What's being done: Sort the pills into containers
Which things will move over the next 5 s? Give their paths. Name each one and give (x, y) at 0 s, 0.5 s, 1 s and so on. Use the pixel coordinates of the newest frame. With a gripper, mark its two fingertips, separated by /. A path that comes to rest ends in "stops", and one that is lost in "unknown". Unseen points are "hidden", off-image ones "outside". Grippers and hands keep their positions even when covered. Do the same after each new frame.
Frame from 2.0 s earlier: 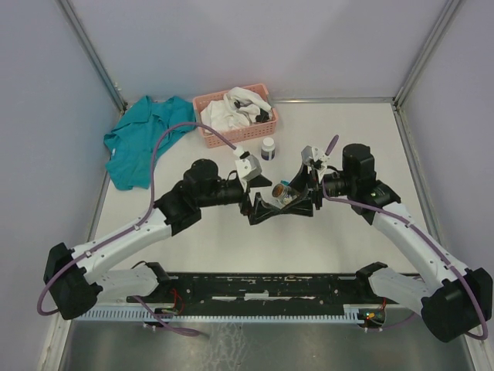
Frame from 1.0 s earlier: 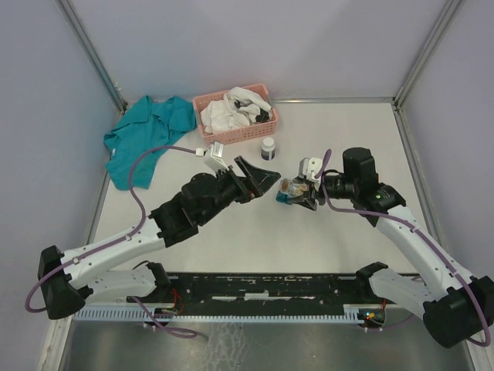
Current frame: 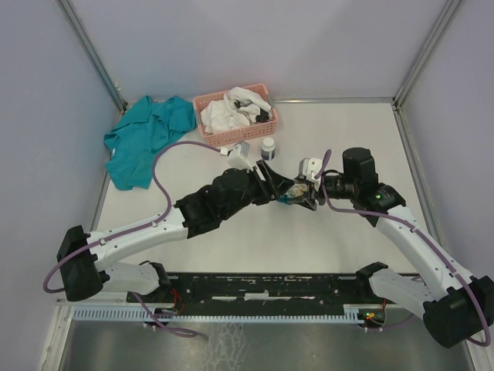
clear pill jar: (294, 189) (294, 192) (294, 194) (287, 198) (286, 196) (289, 196) stops
robot's left gripper: (279, 185)/(292, 181) (281, 186)/(292, 183) (281, 189)/(290, 190) (279, 194)/(284, 204) (264, 184)/(277, 199) (264, 183)/(281, 179) (271, 185)/(291, 181) (274, 188)/(289, 185) (276, 191)/(289, 188) (278, 193)/(289, 191) (280, 194)/(289, 195)
robot's right gripper: (288, 199)/(291, 182) (288, 199)/(291, 182) (287, 204)/(289, 187) (282, 216)/(280, 201) (281, 212)/(280, 196) (284, 208)/(285, 192) stops

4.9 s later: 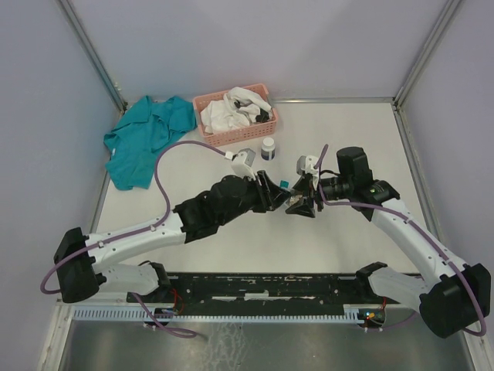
robot's left gripper: (280, 194)/(290, 194) (281, 193)/(286, 200) (278, 194)/(285, 212) (249, 193)/(261, 216) (257, 183)/(268, 184) (268, 185)/(285, 180) (277, 189)/(291, 186) (280, 191)/(292, 189) (281, 191)/(292, 189) (283, 192)/(291, 193) (280, 190)/(285, 200)
robot's right gripper: (285, 210)/(286, 194) (283, 212)/(283, 197) (281, 212)/(280, 197) (282, 210)/(281, 194) (287, 204)/(289, 186) (288, 202)/(290, 184) (288, 202)/(290, 184) (288, 202)/(290, 184) (288, 202)/(289, 184) (286, 206)/(287, 188) (281, 211)/(280, 195)

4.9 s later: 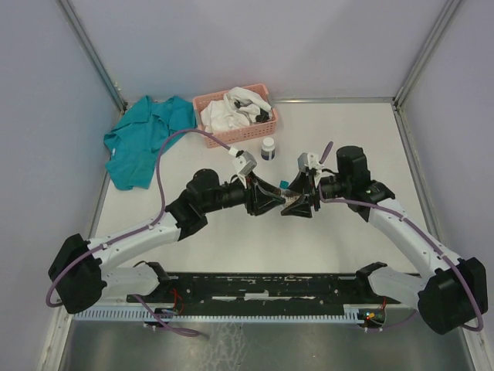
robot's left gripper: (280, 192)/(285, 201) (267, 185)/(279, 200) (272, 186)/(288, 180) (273, 193)/(288, 187) (280, 194)/(290, 189) (283, 194)/(291, 192) (275, 192)/(293, 204) (271, 189)/(288, 194) (281, 189)/(294, 191) (284, 190)/(293, 191) (259, 190)/(269, 190)
robot's right gripper: (281, 211)/(280, 196) (282, 211)/(280, 195) (286, 208)/(287, 190) (287, 206)/(288, 188) (287, 206)/(288, 188) (287, 206)/(288, 189) (285, 208)/(285, 190) (285, 208)/(285, 191) (285, 208)/(285, 191) (285, 208)/(285, 190) (285, 213)/(285, 184)

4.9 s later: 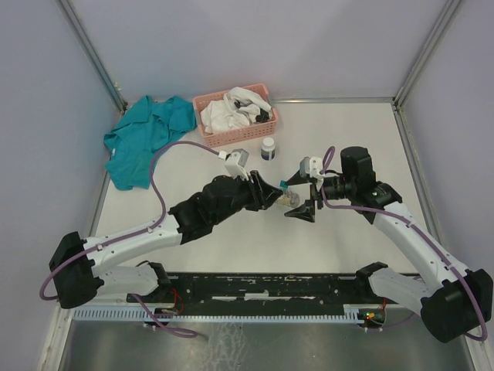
clear pill jar: (286, 199) hidden hidden hidden (196, 189) hidden hidden hidden (196, 189) stops
robot's left gripper: (271, 190)/(281, 190) (209, 190)/(221, 188) (192, 186)/(204, 184) (187, 182)/(200, 179) (188, 176)/(205, 171) (232, 190)/(243, 190) (253, 176)/(262, 176) (267, 167)/(273, 166) (278, 173)/(283, 172) (281, 183)/(285, 182) (276, 183)/(281, 183)
robot's right gripper: (285, 213)/(285, 184) (286, 214)/(286, 185) (286, 214)/(286, 185) (286, 214)/(286, 185) (286, 211)/(287, 183) (287, 201)/(295, 184) (299, 203)/(307, 182) (297, 212)/(295, 192) (297, 209)/(296, 191) (299, 209)/(299, 191) (296, 204)/(298, 188)

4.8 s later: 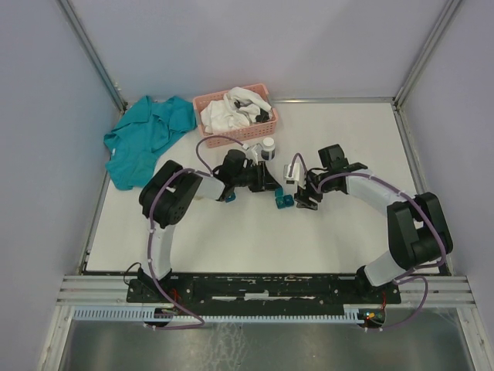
robot's left gripper: (277, 188)/(281, 188) (272, 179)/(277, 179) (270, 180)/(276, 180) (276, 185)/(279, 185) (279, 190)/(281, 190) (281, 199)/(284, 200) (279, 201)/(280, 201) (283, 193)/(283, 193) (286, 202)/(286, 202) (285, 198)/(285, 198) (283, 196)/(283, 196)
robot's right gripper: (298, 206)/(299, 188) (289, 193)/(295, 185) (288, 202)/(295, 199) (290, 202)/(294, 200) (290, 201)/(294, 200) (290, 200)/(294, 200) (290, 200)/(294, 200) (290, 200)/(294, 199) (290, 201)/(294, 200) (290, 200)/(294, 199) (288, 197)/(293, 196)

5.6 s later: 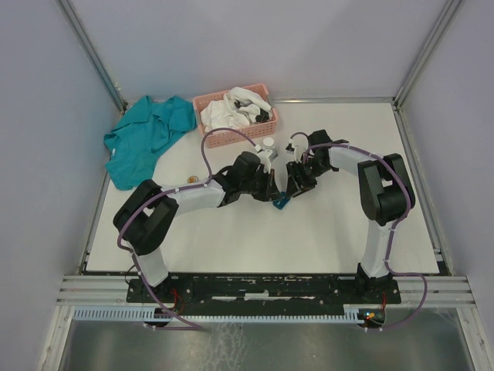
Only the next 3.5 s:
robot's left gripper: (281, 197)/(281, 197) (271, 198)/(271, 198) (262, 204)/(262, 204) (257, 203)/(257, 203) (252, 203)/(252, 203) (250, 201)/(252, 201) (225, 168)/(246, 175) (194, 142)/(215, 152)
robot's right gripper: (286, 197)/(293, 196) (290, 187)/(297, 181) (282, 195)/(286, 189) (282, 199)/(286, 192) (280, 202)/(283, 194) (283, 191)/(289, 180) (309, 157)/(332, 139) (329, 117)/(360, 105)

